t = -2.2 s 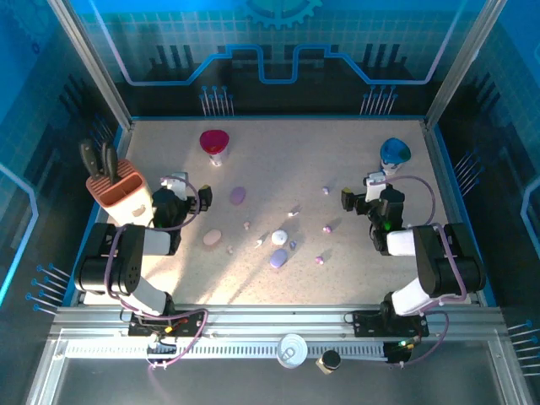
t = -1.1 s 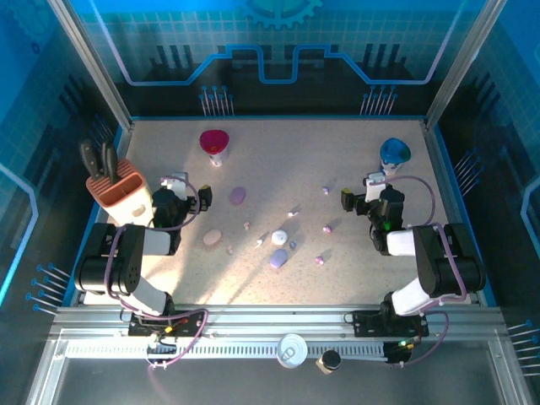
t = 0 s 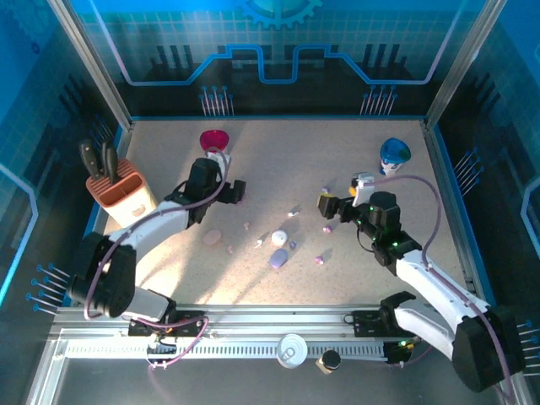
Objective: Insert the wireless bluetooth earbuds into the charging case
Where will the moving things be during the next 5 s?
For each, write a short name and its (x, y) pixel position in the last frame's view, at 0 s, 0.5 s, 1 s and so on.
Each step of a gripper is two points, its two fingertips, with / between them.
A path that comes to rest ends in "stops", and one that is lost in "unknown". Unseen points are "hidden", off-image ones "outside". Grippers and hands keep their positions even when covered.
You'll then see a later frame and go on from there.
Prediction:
purple charging case: (238, 196) hidden hidden hidden hidden hidden (272, 205) (272, 205) (280, 199) (288, 193) (290, 190)
robot's left gripper: (211, 176)/(239, 184) (220, 192)/(242, 199) (226, 197)/(241, 202) (231, 197)/(241, 200) (236, 199)/(245, 203) (260, 199)/(266, 207) (268, 205)/(273, 214) (269, 205)/(274, 214) (265, 196)/(279, 221) (273, 183)/(285, 211) (288, 178)/(297, 203)
robot's right gripper: (323, 194)/(349, 189) (285, 221)/(307, 209) (282, 219)/(305, 207) (283, 216)/(306, 208) (292, 206)/(315, 209) (283, 206)/(300, 214) (279, 201)/(288, 209) (281, 202)/(282, 203) (286, 197)/(287, 198) (298, 190)/(298, 191) (301, 185)/(301, 186)

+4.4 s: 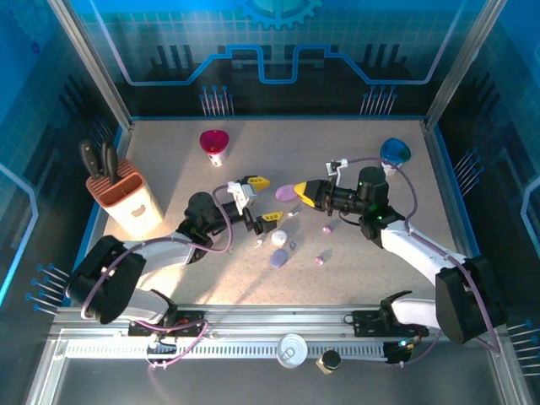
purple charging case: (288, 193) (290, 191) (292, 188) (292, 188) (293, 190) (292, 195) (288, 201) (287, 202) (286, 202) (276, 196) (261, 188)
robot's left gripper: (270, 184)/(283, 212) (285, 178)/(294, 204) (293, 181)/(299, 202) (294, 184)/(299, 202) (296, 188)/(299, 199) (292, 195)/(295, 206) (290, 199)/(292, 211) (289, 200)/(291, 211) (289, 204)/(290, 215) (277, 197)/(280, 208) (263, 190)/(267, 200)
robot's right gripper: (297, 190)/(297, 191) (301, 187)/(301, 188) (303, 187)/(302, 189) (303, 187)/(303, 188) (305, 186)/(302, 191) (321, 176)/(328, 181) (292, 216)/(306, 184) (292, 208)/(308, 176) (298, 192)/(319, 164) (307, 188)/(329, 164) (311, 207)/(331, 206)

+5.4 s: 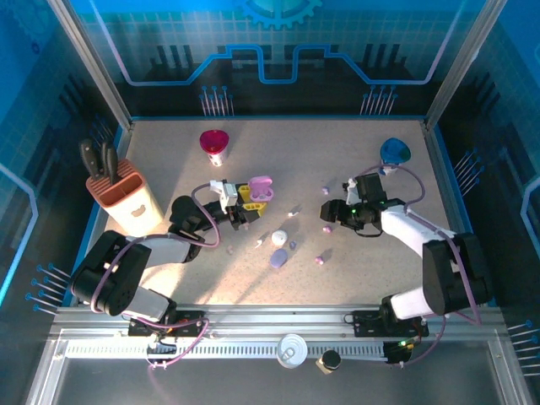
purple earbud: (327, 229) (327, 229) hidden (321, 230) (317, 232) (310, 234) (308, 235) (308, 235) (306, 233) (305, 232) hidden
robot's right gripper: (322, 215)/(337, 219) (320, 224)/(334, 229) (307, 232)/(321, 236) (311, 216)/(327, 219) (310, 225)/(324, 228) (313, 231)/(327, 233) (310, 229)/(321, 231) (309, 234)/(315, 239) (305, 229)/(309, 233) (306, 228)/(309, 230) (318, 219)/(321, 220)

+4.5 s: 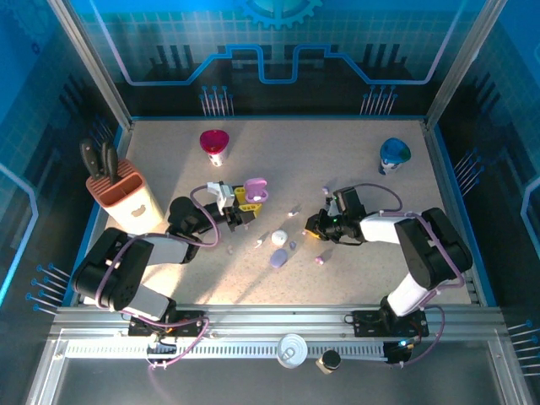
purple charging case: (256, 191) (266, 192) (276, 194) (284, 195) (284, 195) (281, 193) (278, 193) stops
purple earbud: (305, 232) hidden hidden hidden hidden hidden (274, 199) stops
robot's left gripper: (257, 193)/(261, 203) (266, 197)/(270, 206) (281, 198)/(284, 207) (284, 197)/(288, 207) (284, 196)/(288, 206) (283, 195)/(287, 205) (279, 194)/(283, 204) stops
robot's right gripper: (306, 228)/(309, 230) (318, 219)/(321, 220) (298, 202)/(302, 202) (280, 197)/(284, 196) (277, 198)/(283, 198) (291, 202)/(304, 201) (316, 235)/(330, 236) (308, 248)/(320, 250) (312, 254)/(321, 256) (313, 257)/(320, 259) (315, 259)/(319, 260)

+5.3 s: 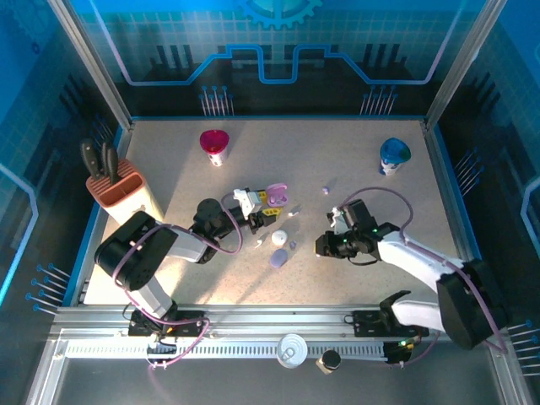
purple earbud: (318, 254) (295, 211) (283, 201) (282, 200) (282, 200) (281, 202) (281, 203) hidden hidden hidden hidden
robot's left gripper: (277, 197)/(282, 207) (279, 200)/(283, 210) (279, 200)/(283, 209) (279, 199)/(283, 208) (279, 197)/(283, 206) (278, 196)/(282, 206) (277, 200)/(281, 210) (277, 197)/(281, 206) (278, 192)/(282, 201) (277, 191)/(282, 201) (268, 183)/(281, 209)
robot's right gripper: (316, 250)/(320, 250) (301, 204)/(305, 204) (286, 194)/(290, 192) (284, 194)/(288, 193) (283, 195)/(287, 194) (284, 192)/(293, 189) (276, 181)/(290, 177) (283, 189)/(299, 186) (278, 195)/(286, 201) (279, 194)/(282, 197) (291, 194)/(293, 197)

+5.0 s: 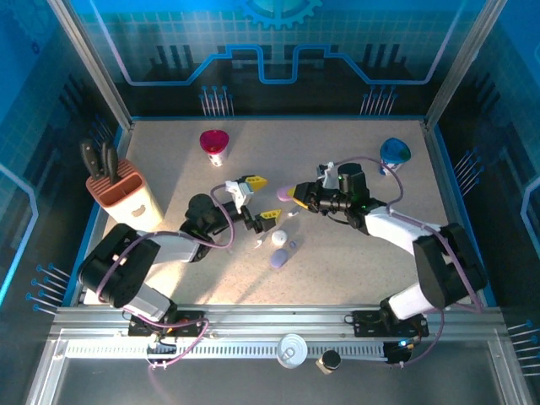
pale pink charging case: (212, 237) (212, 237) (212, 237) hidden hidden hidden (249, 207) (261, 207) (265, 207) (273, 196) (280, 184)
robot's left gripper: (268, 183)/(281, 209) (260, 192)/(275, 217) (240, 191)/(263, 209) (217, 211)/(239, 227) (205, 229)/(222, 242) (209, 234)/(218, 240) (241, 206)/(248, 213) (265, 204)/(270, 214) (267, 204)/(272, 213) (261, 194)/(273, 215) (265, 182)/(274, 202)
robot's right gripper: (290, 194)/(293, 197) (286, 188)/(290, 191) (283, 179)/(299, 186) (287, 184)/(305, 186) (286, 187)/(304, 189) (288, 188)/(306, 190) (279, 198)/(293, 199) (267, 204)/(278, 205) (268, 209)/(273, 209) (280, 197)/(282, 198) (288, 183)/(288, 186)

